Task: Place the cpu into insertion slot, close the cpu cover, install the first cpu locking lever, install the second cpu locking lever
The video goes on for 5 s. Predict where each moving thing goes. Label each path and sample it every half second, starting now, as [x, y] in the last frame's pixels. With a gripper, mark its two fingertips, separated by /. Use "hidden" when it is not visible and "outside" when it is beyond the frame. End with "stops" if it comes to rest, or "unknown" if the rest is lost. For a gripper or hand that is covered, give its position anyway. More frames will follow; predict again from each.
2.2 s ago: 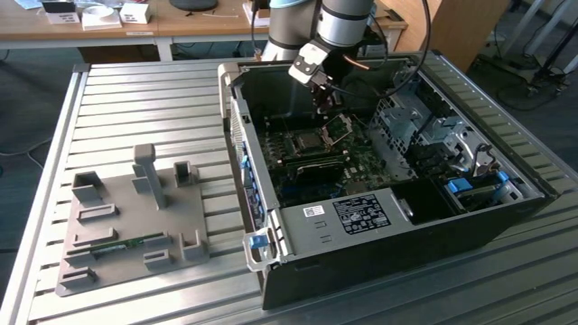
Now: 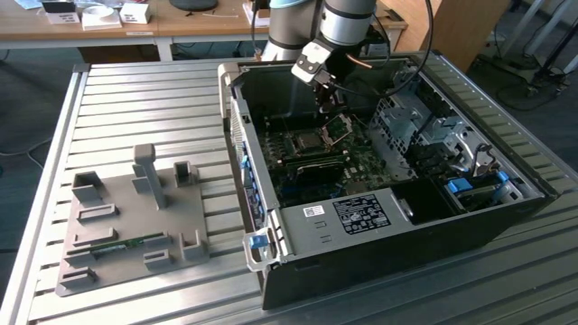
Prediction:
gripper: [323, 119]/[322, 119] [323, 119]/[323, 118] [324, 119]/[324, 118] [326, 118]/[326, 118] [328, 118]/[328, 118] [328, 118]/[328, 118] [328, 118]/[328, 118] [330, 118]/[330, 117] [332, 117]/[332, 117] stops

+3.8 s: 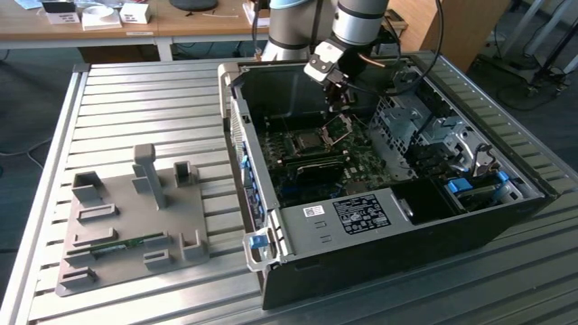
gripper: [331, 117]/[331, 117] [334, 117]/[334, 117] [336, 117]/[336, 117] [336, 117]/[336, 117] [336, 117]/[336, 117] [338, 116]/[337, 116] [340, 116]/[340, 116] [343, 116]/[343, 116] stops

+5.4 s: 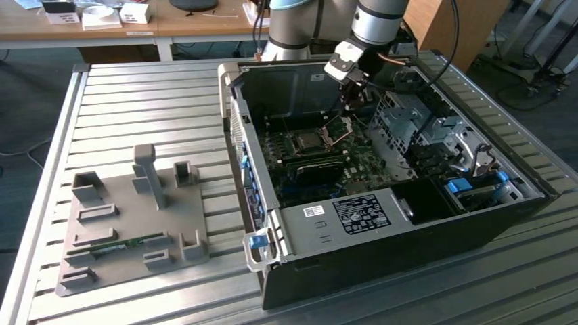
gripper: [346, 115]/[346, 115] [350, 115]/[350, 115] [353, 114]/[353, 114] [357, 114]/[356, 114] [359, 114]/[359, 113] [359, 114]/[359, 114] [360, 116]/[359, 115] [360, 117]/[360, 116] stops

